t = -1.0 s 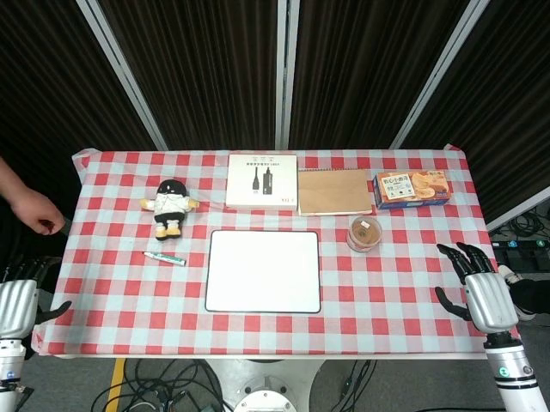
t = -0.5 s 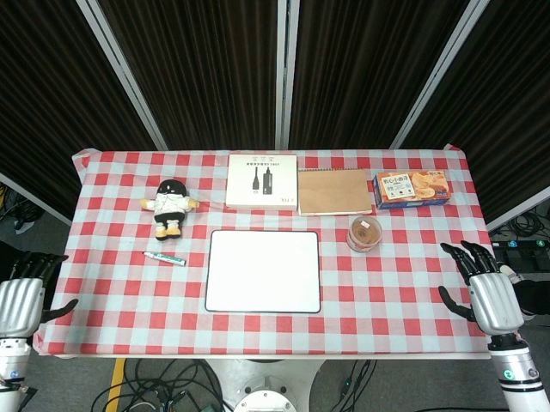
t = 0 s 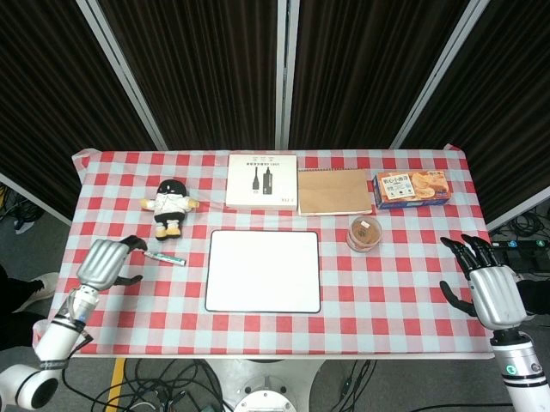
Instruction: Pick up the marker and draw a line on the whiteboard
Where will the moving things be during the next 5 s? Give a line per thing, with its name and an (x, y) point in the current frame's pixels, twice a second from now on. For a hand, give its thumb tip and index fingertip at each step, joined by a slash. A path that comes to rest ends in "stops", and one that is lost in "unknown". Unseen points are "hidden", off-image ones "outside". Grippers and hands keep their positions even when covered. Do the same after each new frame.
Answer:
green and white marker: (165, 258) (165, 258) (163, 263) (164, 261) (164, 261) (166, 261) (174, 260) (216, 250) (221, 256) (226, 259) (238, 265)
left robot hand: (142, 277)/(146, 248) (160, 272)/(164, 253) (161, 269)/(167, 252) (163, 267)/(169, 253) (165, 267)/(172, 253) (167, 267)/(172, 254) (174, 265)/(176, 255) (217, 257)/(213, 247) (223, 262)/(220, 252) (227, 265)/(225, 255) (239, 269)/(237, 260)
right robot hand: (442, 282)/(441, 239) (443, 284)/(442, 240) (444, 286)/(444, 242) (446, 287)/(446, 243) (448, 287)/(449, 244) (450, 288)/(451, 245) (451, 288)/(453, 245) (453, 289)/(455, 245) (451, 290)/(452, 245) (453, 291)/(454, 246) (457, 293)/(459, 248)

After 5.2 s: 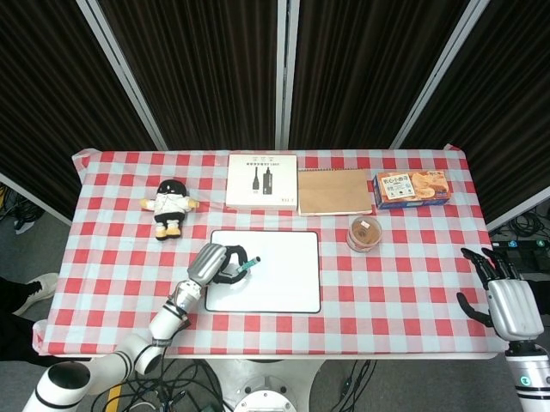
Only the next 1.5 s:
green and white marker: (245, 267) (243, 261) (202, 255) (174, 264)
left robot hand: (246, 271)/(244, 262) (244, 266)/(243, 256) (202, 260)/(202, 250) (173, 269)/(175, 257)

